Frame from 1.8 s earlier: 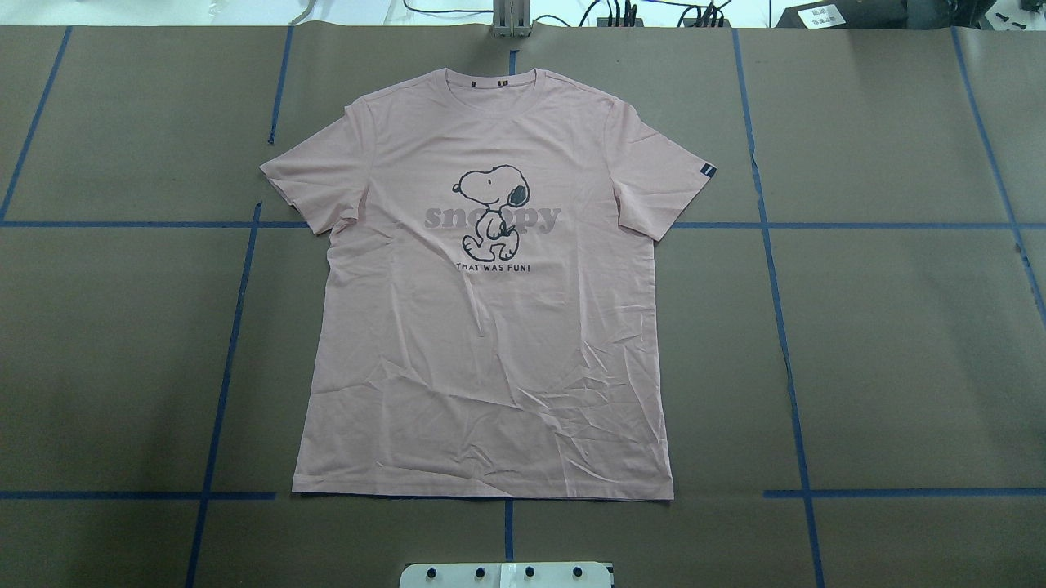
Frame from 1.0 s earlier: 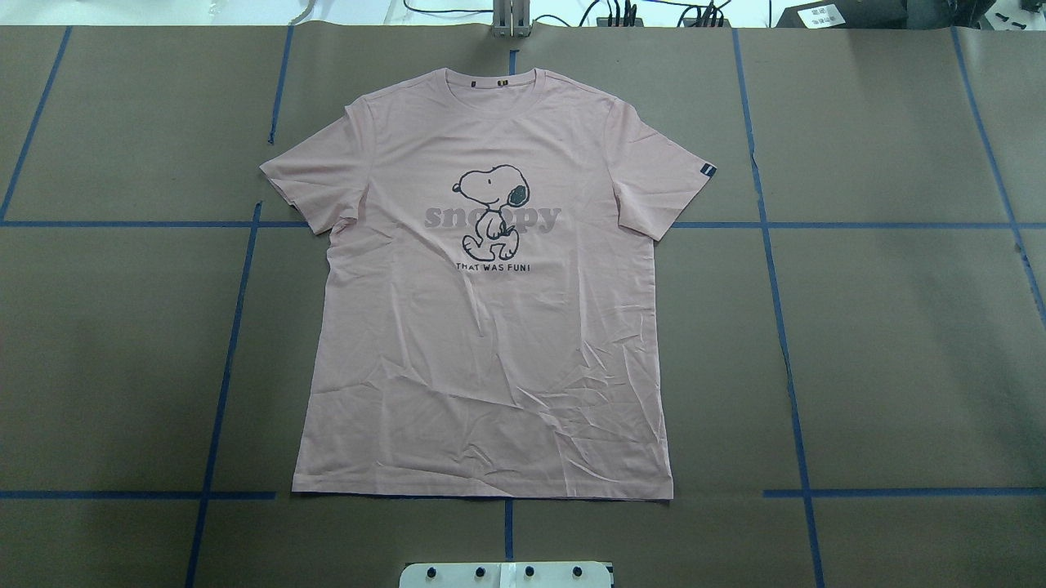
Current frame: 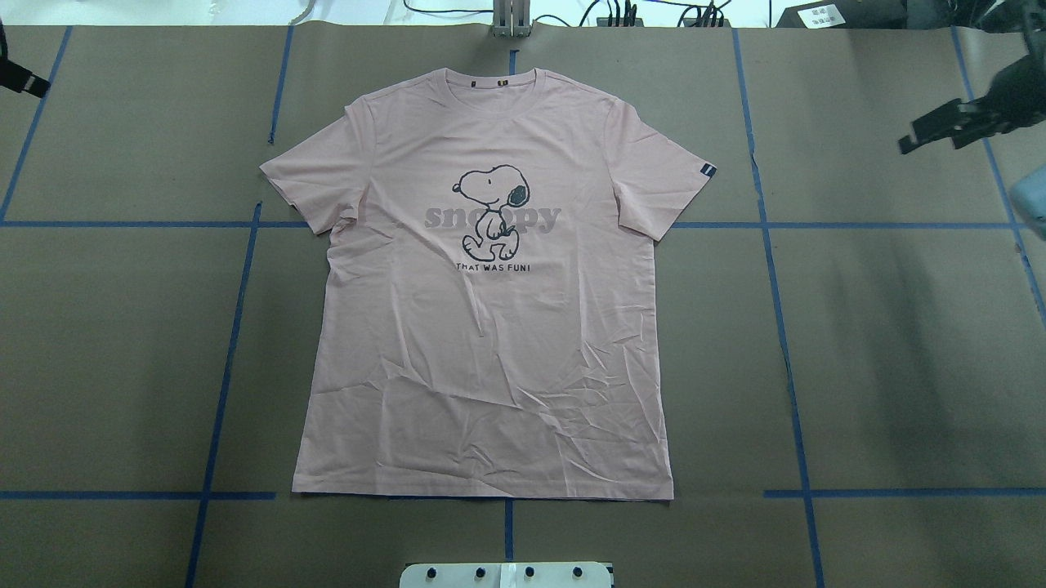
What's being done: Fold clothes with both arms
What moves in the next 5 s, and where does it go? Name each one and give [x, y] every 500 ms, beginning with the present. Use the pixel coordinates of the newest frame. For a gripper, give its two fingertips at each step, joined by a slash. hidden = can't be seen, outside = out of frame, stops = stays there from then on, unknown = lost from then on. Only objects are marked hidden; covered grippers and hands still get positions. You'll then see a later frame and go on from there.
robot's left gripper: outside/[43, 91] [73, 87]/[127, 110] [86, 92]/[139, 107] stops
robot's right gripper: [904, 149]/[954, 144] [741, 153]/[793, 157] [682, 167]/[734, 169] [684, 169]/[731, 169] [689, 171]/[723, 170] [701, 169]/[701, 169] [700, 169]/[704, 169] [688, 170]/[729, 167] stops

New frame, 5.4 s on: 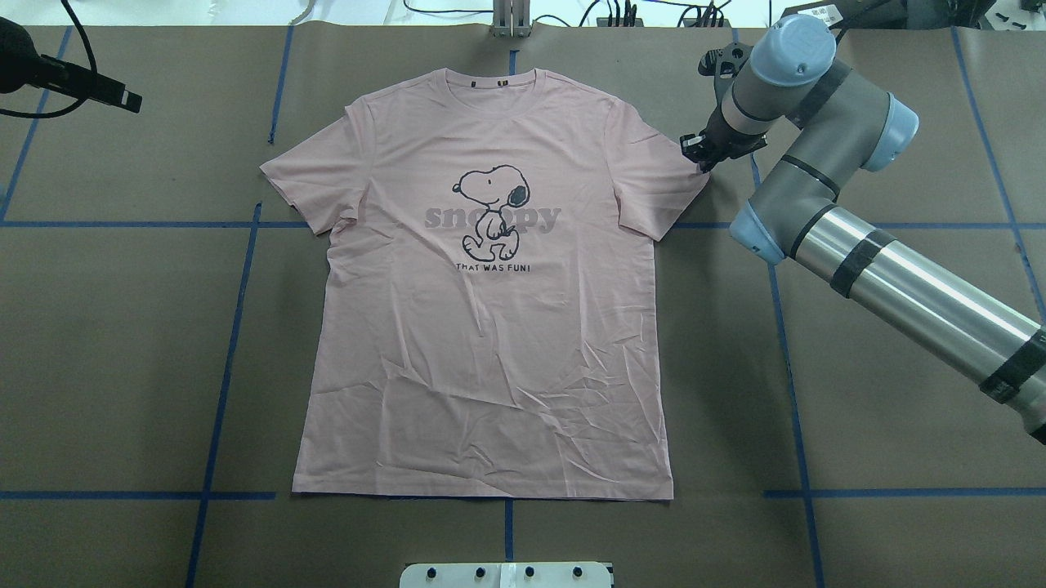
robot's left gripper: [84, 89]/[138, 105] [85, 88]/[139, 103] [84, 88]/[137, 103] [82, 88]/[135, 103] [82, 87]/[135, 102] [110, 94]/[165, 102] [208, 143]/[266, 142] [235, 149]/[289, 146] [246, 158]/[298, 155] [249, 164]/[300, 162] [250, 167]/[297, 165]
robot's right gripper: [701, 165]/[707, 164] [690, 155]/[692, 155] [640, 130]/[641, 130] [566, 131]/[567, 131] [542, 132]/[554, 131] [524, 142]/[576, 142] [580, 178]/[646, 182] [617, 195]/[685, 199] stops

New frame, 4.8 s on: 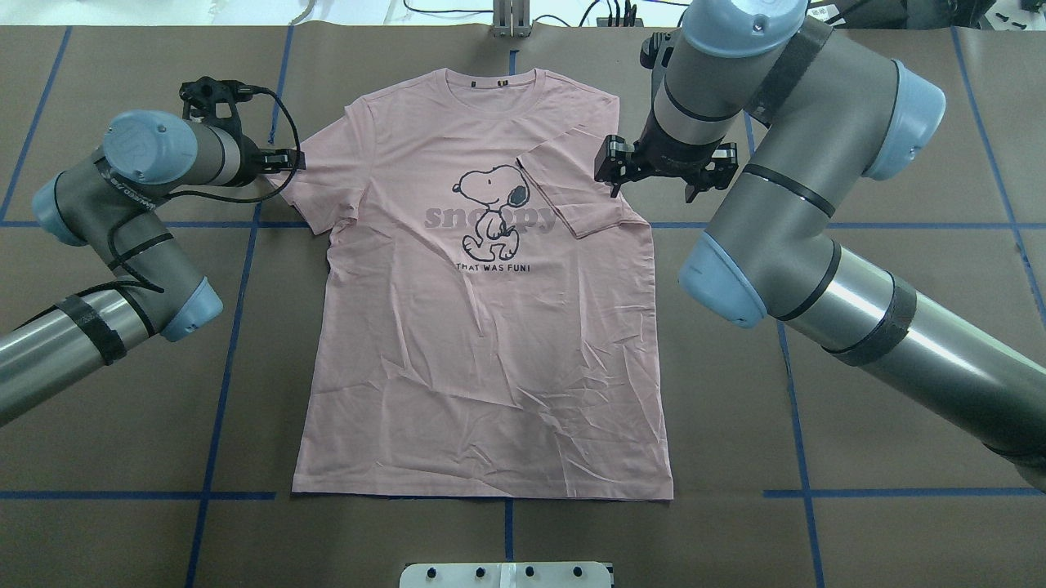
robot's left gripper: [249, 166]/[298, 164] [260, 168]/[291, 167] [284, 164]/[285, 164] [349, 152]/[350, 151] [430, 138]/[431, 138] [435, 141]/[469, 130] [393, 177]/[447, 160] [322, 250]/[382, 242] [284, 272]/[346, 265] stops
robot's right gripper: [615, 192]/[684, 197] [615, 193]/[683, 197] [615, 193]/[683, 197] [616, 193]/[685, 197] [619, 194]/[687, 198] [622, 194]/[689, 198] [637, 220]/[705, 224] [637, 324]/[706, 332] [616, 449]/[684, 461] [639, 477]/[704, 488] [633, 486]/[697, 496]

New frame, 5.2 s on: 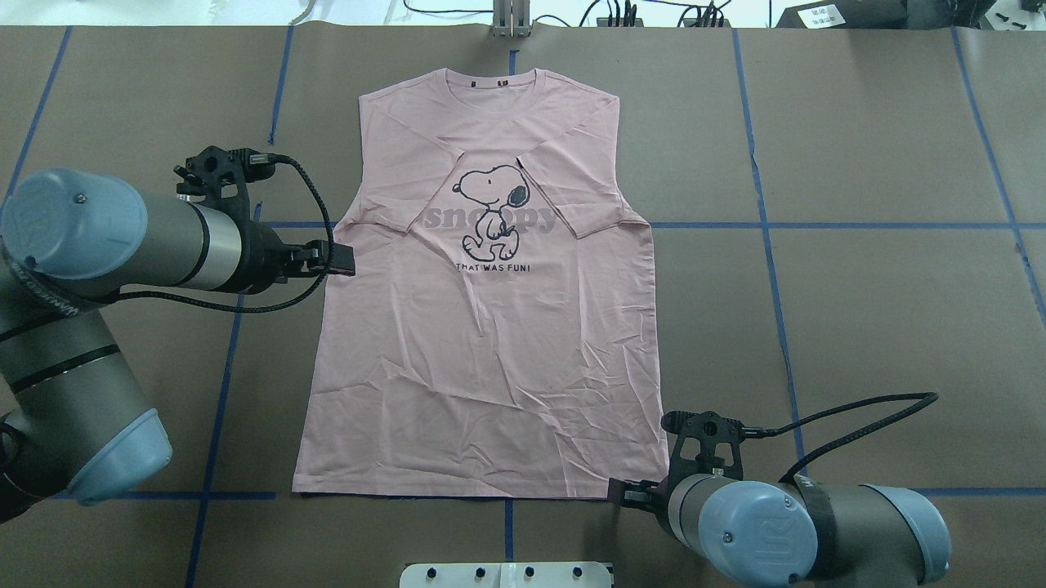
robot's left gripper: [290, 273]/[351, 267] [291, 274]/[352, 268] [291, 274]/[352, 267] [290, 274]/[352, 267] [290, 273]/[352, 267] [291, 273]/[353, 267] [295, 308]/[355, 291] [287, 401]/[346, 375] [289, 476]/[348, 444] [275, 492]/[335, 459] [275, 492]/[330, 463]
robot's right gripper: [627, 488]/[692, 498] [627, 479]/[690, 489] [632, 474]/[692, 484] [640, 480]/[683, 487] [649, 482]/[668, 485] [656, 482]/[658, 482] [651, 474]/[653, 474] [652, 465]/[653, 466] [652, 461]/[654, 462] [644, 459]/[646, 459] [639, 457]/[641, 457]

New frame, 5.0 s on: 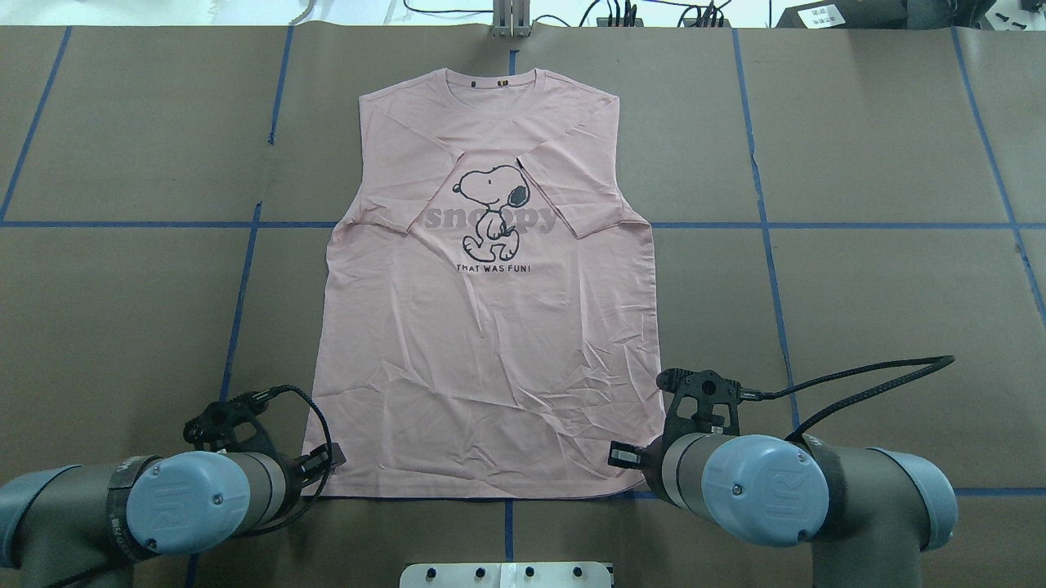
pink Snoopy T-shirt: [489, 296] [487, 297] [487, 297] [487, 301] [488, 313] [491, 328] [494, 343] [499, 307] [498, 284] [495, 270] [494, 263]
robot's left gripper: [274, 492]/[330, 462] [288, 489]/[323, 470] [310, 482]/[311, 481] [305, 487]/[307, 486] [308, 501]/[309, 500] [287, 573]/[289, 572] [310, 539]/[312, 539] [325, 377]/[327, 376] [323, 248]/[324, 248] [324, 203]/[326, 202] [315, 194]/[316, 193]
robot's right gripper: [639, 457]/[641, 457] [640, 454]/[641, 454] [640, 453]/[642, 453] [644, 451]/[646, 452] [670, 497]/[671, 498] [708, 570]/[711, 570] [673, 489]/[675, 489] [675, 311]/[677, 311] [653, 232]/[655, 232] [649, 185]/[651, 185] [643, 159]/[645, 159]

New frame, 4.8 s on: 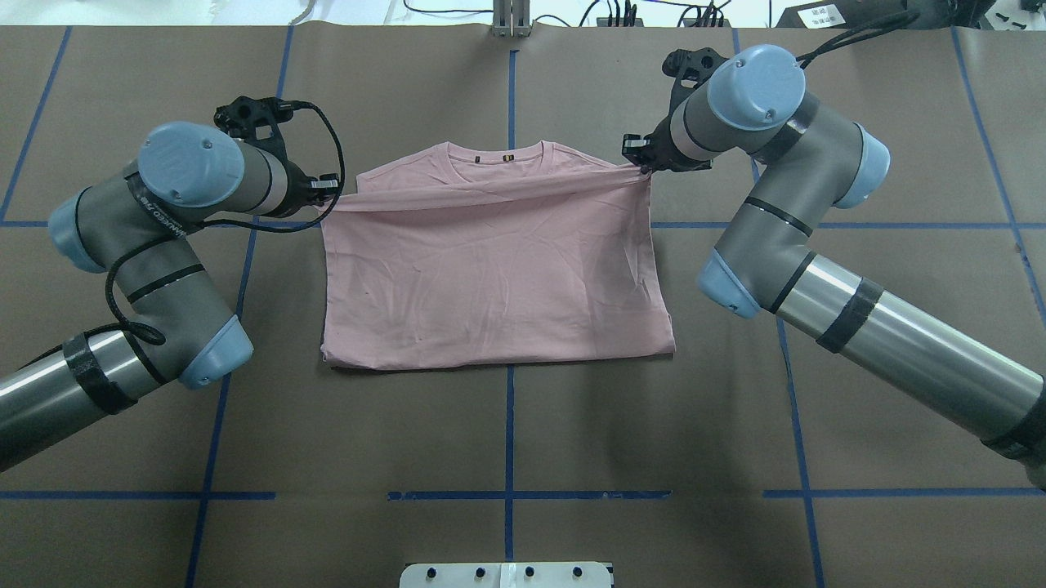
robot's left gripper: [319, 198]/[320, 198] [319, 187]/[320, 187] [325, 184]/[326, 184] [324, 184]/[332, 183] [307, 186]/[350, 178] [306, 177]/[364, 166] [311, 177]/[370, 164] stops
robot's right gripper: [645, 167]/[647, 168] [642, 147]/[643, 147] [636, 145]/[638, 145] [634, 160]/[642, 161] [616, 164]/[652, 170] [619, 198]/[677, 207] [627, 285]/[685, 299] [632, 309]/[690, 323] [633, 316]/[686, 328] stops

